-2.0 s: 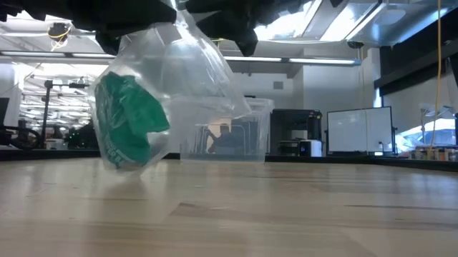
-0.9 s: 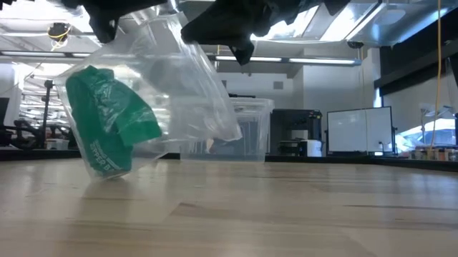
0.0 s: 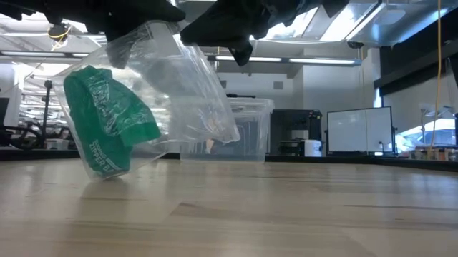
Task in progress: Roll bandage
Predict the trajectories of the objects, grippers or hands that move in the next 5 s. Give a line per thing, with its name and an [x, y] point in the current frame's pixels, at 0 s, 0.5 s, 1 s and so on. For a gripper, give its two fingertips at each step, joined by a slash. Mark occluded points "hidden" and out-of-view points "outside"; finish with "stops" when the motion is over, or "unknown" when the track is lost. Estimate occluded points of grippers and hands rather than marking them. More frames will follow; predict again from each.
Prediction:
clear zipper bag: [143, 97] [142, 97] [151, 94] [156, 89] [163, 89] [177, 101] [185, 107] [186, 107] [186, 108] [185, 108] [181, 107]
green bandage: [108, 120] [112, 121] [121, 119] [128, 115] [135, 116] [147, 122] [152, 125] [152, 125] [153, 125] [152, 126] [148, 127]
robot's left gripper: [184, 29]/[185, 20] [186, 17]/[186, 17] [187, 11]/[187, 11] [187, 2]/[187, 2] [188, 0]/[188, 0] outside [188, 6]/[188, 6] [194, 33]/[195, 17] [209, 49]/[212, 35] [214, 46]/[214, 46] [206, 39]/[206, 39]
robot's right gripper: [182, 34]/[182, 35] [214, 24]/[215, 33] [191, 12]/[193, 24] [186, 11]/[187, 19] [186, 12]/[186, 15] [197, 30]/[198, 33] [209, 47]/[209, 50] [209, 47]/[209, 51] [209, 47]/[209, 50] [211, 51]/[211, 54] [210, 50]/[211, 53]

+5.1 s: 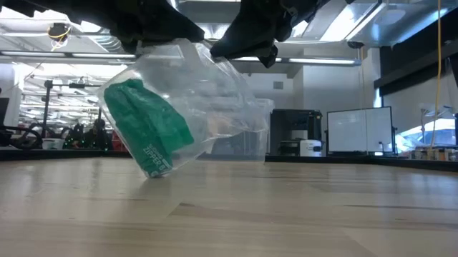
clear zipper bag: [180, 106] [183, 102] [186, 105] [160, 113] [146, 119] stops
green bandage: [147, 127] [155, 130] [160, 134] [145, 146] [137, 152] stops
robot's left gripper: [204, 35]/[204, 35] [188, 27]/[188, 27] [191, 34]/[191, 34] [189, 46]/[196, 39] [162, 81]/[169, 77] [168, 109]/[174, 103] [172, 108]/[177, 101] [177, 103]/[181, 95] [170, 96]/[175, 90] [174, 107]/[179, 101] [176, 101]/[181, 94]
robot's right gripper: [214, 54]/[215, 58] [247, 89]/[247, 91] [256, 94]/[255, 99] [260, 84]/[260, 82] [272, 85]/[279, 89] [264, 100]/[273, 108] [258, 108]/[268, 117] [255, 97]/[265, 107] [265, 102]/[275, 110] [260, 106]/[270, 114] [259, 98]/[269, 107]

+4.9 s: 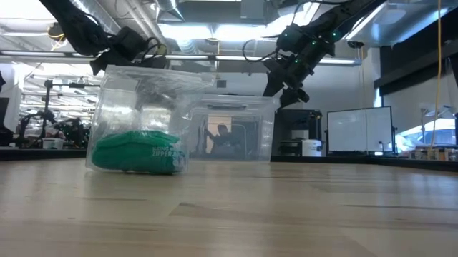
clear plastic bin: [228, 131] [216, 131] [214, 131] [215, 131] [216, 131] [218, 131] [228, 131] [241, 131] [245, 131] stops
clear lid with black handle: [228, 101] [216, 100] [214, 100] [215, 100] [216, 97] [218, 89] [219, 80] [226, 68] [266, 49] [350, 93] [384, 121]
robot's left gripper: [176, 105]/[181, 98] [179, 97]/[183, 90] [170, 94]/[175, 88] [170, 105]/[175, 98] [172, 98]/[177, 90] [175, 95]/[179, 87] [180, 89]/[184, 81] [179, 70]/[182, 62] [172, 53]/[172, 45] [171, 51]/[166, 40] [172, 67]/[168, 56]
robot's right gripper: [260, 102]/[270, 110] [252, 92]/[261, 103] [257, 90]/[267, 100] [252, 104]/[262, 113] [252, 95]/[262, 106] [251, 90]/[260, 102] [239, 65]/[243, 79] [243, 61]/[243, 61] [281, 21]/[281, 22] [357, 47]/[357, 48] [396, 103]/[396, 110]

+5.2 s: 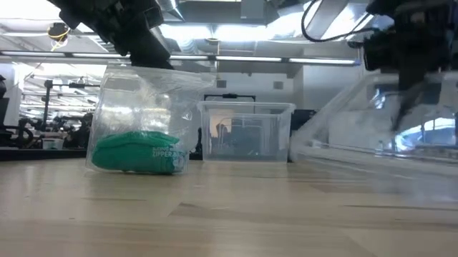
clear zipper bag: [146, 119] [146, 119] [146, 119] [146, 120] [145, 121] [190, 108] [240, 92] [271, 98] [272, 126] [272, 133] [272, 133]
green bandage: [137, 152] [137, 152] [137, 152] [137, 152] [137, 151] [183, 134] [235, 114] [268, 116] [270, 142] [270, 152] [270, 152]
clear lid with black handle: [397, 132] [401, 134] [386, 177] stops
robot's left gripper: [171, 69]/[167, 58] [170, 70]/[165, 59] [129, 77]/[123, 63] [116, 80]/[111, 66] [121, 73]/[114, 59] [133, 56]/[126, 46] [134, 45]/[136, 39] [133, 45]/[136, 39] [135, 49]/[138, 43] [137, 51]/[139, 45] [153, 75]/[147, 64]
robot's right gripper: [403, 93]/[404, 113] [368, 64]/[369, 89] [305, 31]/[298, 66] [215, 71]/[217, 96] [178, 96]/[181, 101] [212, 37]/[213, 38] [267, 39]/[267, 39] [277, 82]/[278, 82] [269, 98]/[274, 100] [258, 63]/[271, 68] [357, 103]/[359, 102]

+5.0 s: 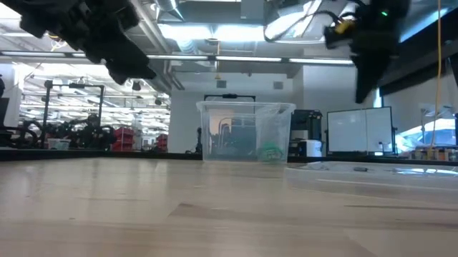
clear lid with black handle: [386, 177] [386, 177] [381, 177] [339, 178] [314, 178] [313, 178] [296, 175] [284, 159] [283, 137] [255, 82] [220, 20]
robot's left gripper: [153, 75]/[147, 64] [210, 109]/[203, 98] [291, 159]/[302, 155] [233, 148]/[239, 156] [181, 86]/[187, 77] [150, 157]/[165, 136] [170, 182]/[187, 167] [171, 178]/[187, 164] [171, 163]/[181, 150] [133, 3]/outside outside
robot's right gripper: [357, 103]/[359, 102] [392, 149]/[394, 151] [398, 171]/[402, 179] [420, 160]/[426, 177] [389, 140]/[396, 163] [378, 153]/[388, 180] [364, 165]/[379, 192] [338, 117]/[342, 159] [323, 97]/[322, 113] [277, 37]/[277, 39] outside

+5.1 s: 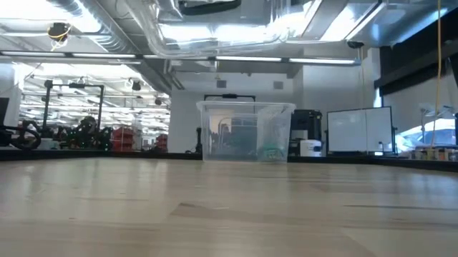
clear lid with black handle: [213, 7] [224, 19] [220, 24] [213, 28] [221, 27] [234, 51] [244, 74] [245, 87] [244, 98] [244, 103] [243, 103]
robot's left gripper: outside outside outside [206, 9]/[203, 22] [208, 11]/[208, 13] [224, 30]/[224, 31] [237, 54]/[237, 54] [242, 74]/[242, 74] [244, 87]/[244, 88] [247, 99]/[248, 99] [246, 98]/[247, 99]
robot's right gripper: outside outside [236, 2]/[236, 3] [233, 3]/[233, 4] outside [299, 34]/[308, 37] [307, 99]/[316, 101] [298, 119]/[307, 122] [291, 122]/[299, 126] stops

